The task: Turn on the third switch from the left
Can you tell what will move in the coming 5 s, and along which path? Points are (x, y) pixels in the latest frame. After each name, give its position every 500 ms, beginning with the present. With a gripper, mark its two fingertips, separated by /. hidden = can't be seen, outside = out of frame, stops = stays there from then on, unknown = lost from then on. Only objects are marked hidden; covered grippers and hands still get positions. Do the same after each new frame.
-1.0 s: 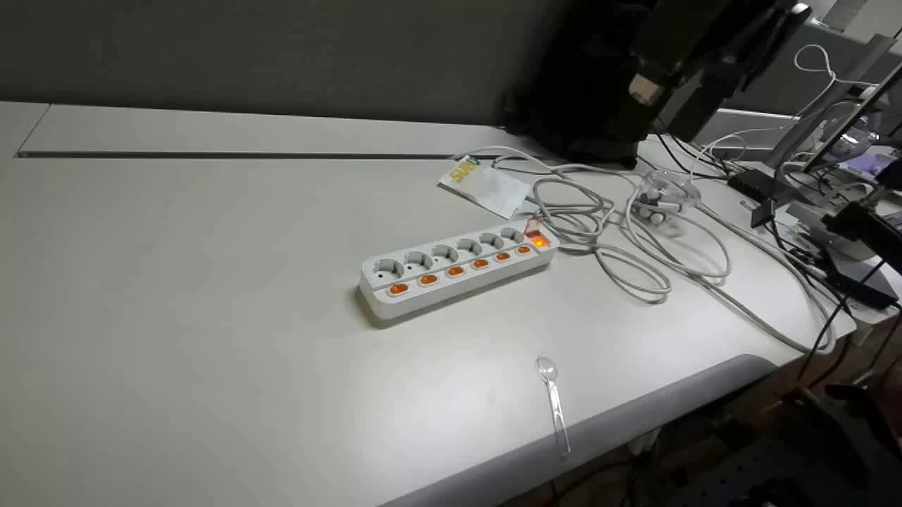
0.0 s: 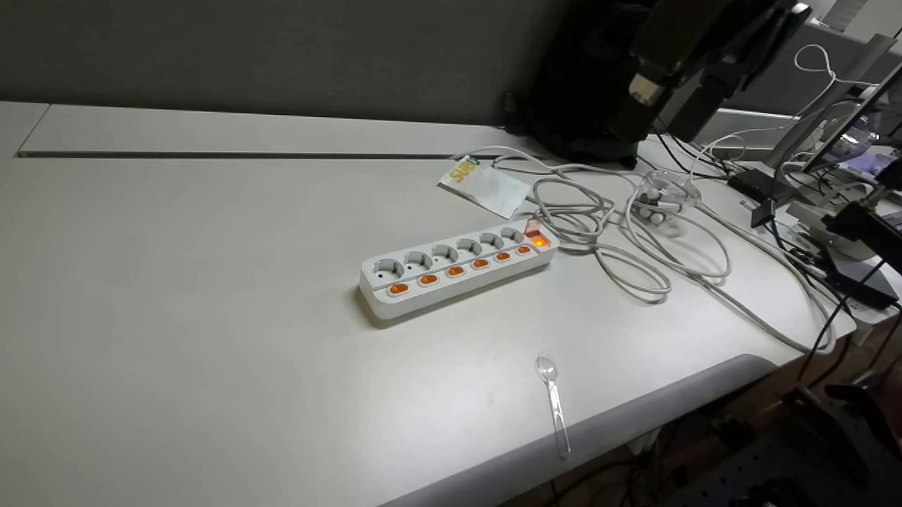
black robot gripper: (617, 135)/(676, 137) (577, 138)/(633, 138) (520, 166)/(562, 158) (495, 207)/(512, 203) (482, 232)/(490, 234) (477, 244)/(485, 245) (471, 254)/(480, 256) (466, 264)/(474, 266) (461, 273)/(468, 276) (456, 274)/(463, 277) (451, 274)/(458, 277)

